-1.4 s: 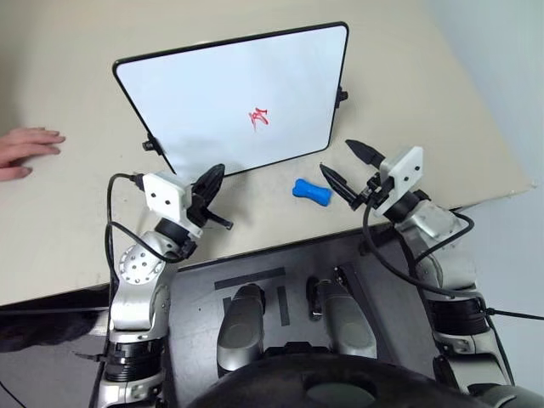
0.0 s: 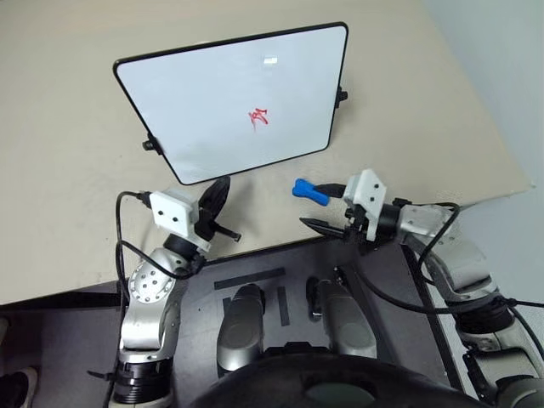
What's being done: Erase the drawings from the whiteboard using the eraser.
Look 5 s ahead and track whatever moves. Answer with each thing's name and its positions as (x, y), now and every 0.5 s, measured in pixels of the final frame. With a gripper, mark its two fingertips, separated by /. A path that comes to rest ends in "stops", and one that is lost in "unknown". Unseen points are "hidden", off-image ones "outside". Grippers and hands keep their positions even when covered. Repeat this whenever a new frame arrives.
blue bone-shaped eraser: (311, 192) (314, 186) (312, 185) (282, 132) (268, 137) (267, 115) (269, 118) (270, 102) (255, 113) (261, 150) (303, 180)
right gripper: (313, 188)/(299, 218) (313, 182)/(302, 210) (309, 184)/(303, 193) (280, 135)/(278, 140) (267, 138)/(265, 144) (266, 117)/(264, 123) (268, 120)/(266, 126) (269, 104)/(267, 111) (255, 115)/(253, 122) (260, 149)/(259, 158) (300, 174)/(298, 186)

